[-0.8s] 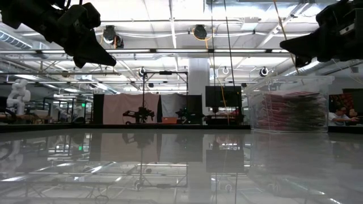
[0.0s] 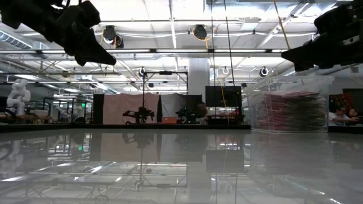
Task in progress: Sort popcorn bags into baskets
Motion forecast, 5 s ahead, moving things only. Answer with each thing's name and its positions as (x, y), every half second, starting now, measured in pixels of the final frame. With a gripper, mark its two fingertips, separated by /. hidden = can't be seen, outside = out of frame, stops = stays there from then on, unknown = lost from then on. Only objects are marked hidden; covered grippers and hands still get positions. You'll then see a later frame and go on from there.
robot's left gripper: (116, 63)/(116, 63) (103, 60)/(102, 60) (92, 54)/(92, 54) (88, 50)/(88, 50) (88, 48)/(88, 48) stops

